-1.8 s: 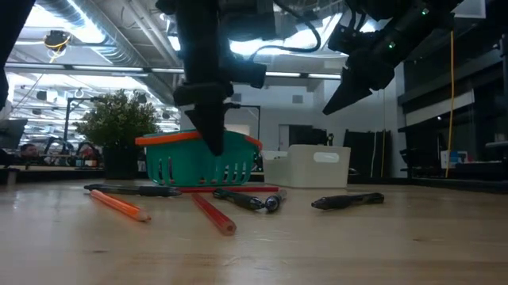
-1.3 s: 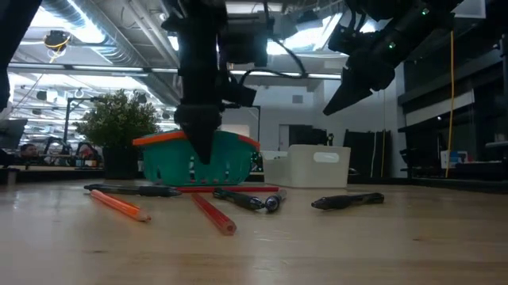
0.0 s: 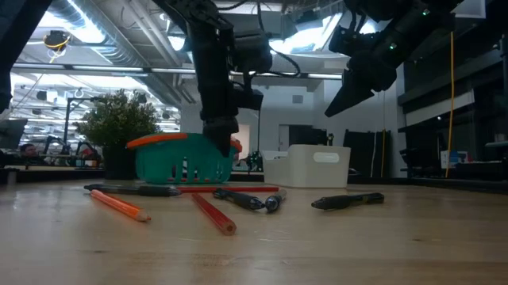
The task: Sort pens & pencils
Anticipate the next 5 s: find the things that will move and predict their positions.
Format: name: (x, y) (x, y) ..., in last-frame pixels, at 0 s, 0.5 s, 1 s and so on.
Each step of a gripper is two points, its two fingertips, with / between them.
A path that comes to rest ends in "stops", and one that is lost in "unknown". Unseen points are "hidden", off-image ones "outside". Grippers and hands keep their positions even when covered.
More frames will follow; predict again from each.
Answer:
red pencil: (223, 189) (223, 189) (223, 189) (223, 189) (219, 189) (216, 189) (213, 188) (208, 188) stops
robot's left gripper: (227, 152)/(227, 156) (222, 156)/(220, 161) (237, 160)/(237, 161) (237, 166)/(238, 167) (233, 183)/(233, 185) (232, 195)/(233, 196) (232, 187)/(232, 189) (230, 188)/(231, 190) (222, 199)/(222, 199) (227, 197)/(227, 197) (236, 176)/(236, 176)

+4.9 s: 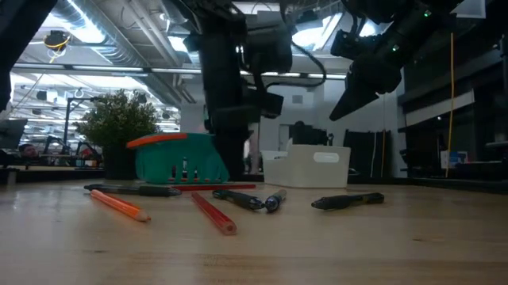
red pencil: (206, 187) (206, 187) (206, 187) (205, 187) (202, 187) (199, 187) (205, 188) (206, 188) (204, 167) (184, 182) (184, 182)
robot's left gripper: (238, 179)/(238, 179) (230, 173)/(231, 173) (229, 171)/(231, 175) (225, 173)/(228, 176) (214, 190)/(217, 192) (214, 192)/(217, 193) (215, 194)/(215, 194) (215, 192)/(215, 192) (219, 162)/(219, 162) (220, 113)/(220, 113) (218, 117)/(218, 117)

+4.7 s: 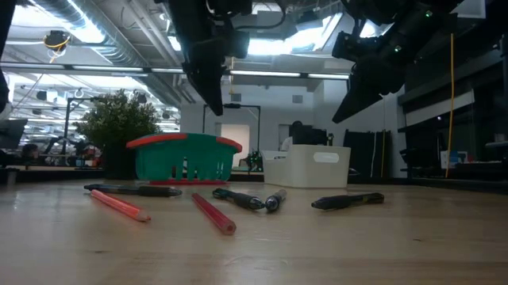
red pencil: (184, 182) (184, 182) (184, 182) (184, 182) (184, 182) (184, 182) (184, 182) (184, 182) (184, 182) (189, 183) (195, 184)
robot's left gripper: (220, 115)/(220, 115) (207, 116)/(207, 116) (201, 120)/(201, 120) (198, 124)/(199, 126) (194, 128)/(196, 130) (194, 131)/(195, 133) (197, 127)/(197, 128) (193, 120)/(193, 120) (191, 125)/(191, 125) (193, 131)/(193, 131) (192, 140)/(192, 140)
robot's right gripper: (334, 122)/(334, 121) (328, 118)/(328, 118) (322, 126)/(322, 125) stops

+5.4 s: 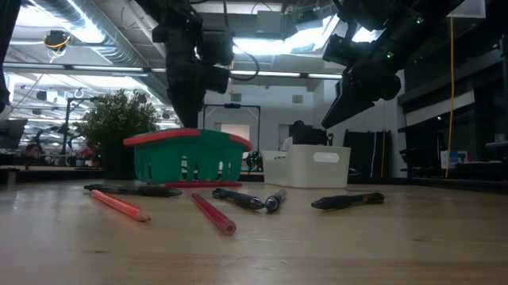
robot's left gripper: (194, 137)/(194, 137) (197, 137)/(197, 137) (191, 141)/(191, 141) (197, 140)/(197, 140) (196, 155)/(196, 155) (208, 150)/(208, 150) (209, 150)/(209, 150) (212, 125)/(212, 125) (213, 111)/(213, 111) (226, 128)/(226, 128) (229, 157)/(229, 157)

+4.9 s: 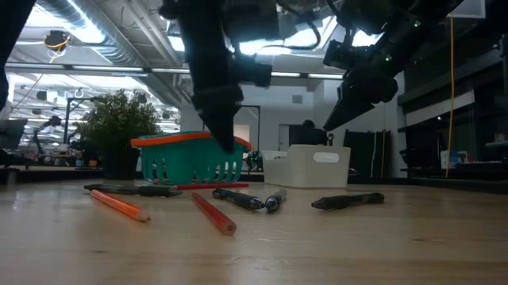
robot's left gripper: (230, 153)/(230, 153) (228, 161)/(228, 164) (231, 161)/(233, 164) (233, 157)/(233, 157) (223, 171)/(223, 171) (212, 193)/(212, 193) (219, 179)/(219, 179) (212, 143)/(212, 143) (199, 132)/(199, 132) (172, 134)/(172, 134) (155, 145)/(155, 145)

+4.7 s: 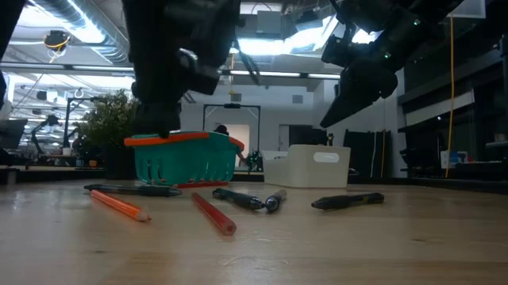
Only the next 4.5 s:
red pencil: (199, 184) (199, 184) (199, 184) (200, 184) (205, 184) (210, 184) (218, 184) (226, 184) (231, 184) (231, 184)
robot's left gripper: (164, 137)/(164, 137) (164, 146)/(164, 146) (163, 149)/(163, 149) (166, 159)/(166, 159) (166, 180)/(166, 180) (194, 189)/(194, 189) (249, 175)/(249, 175) (204, 126)/(204, 126) (175, 122)/(175, 123) (169, 132)/(169, 135)
robot's right gripper: (322, 127)/(321, 127) (322, 127)/(322, 127) (325, 129)/(324, 129) (325, 129)/(324, 129) (325, 129)/(324, 129) (325, 129)/(324, 129) (326, 129)/(325, 129) (304, 112)/(303, 115) (258, 107)/(259, 109) (233, 136)/(235, 137)

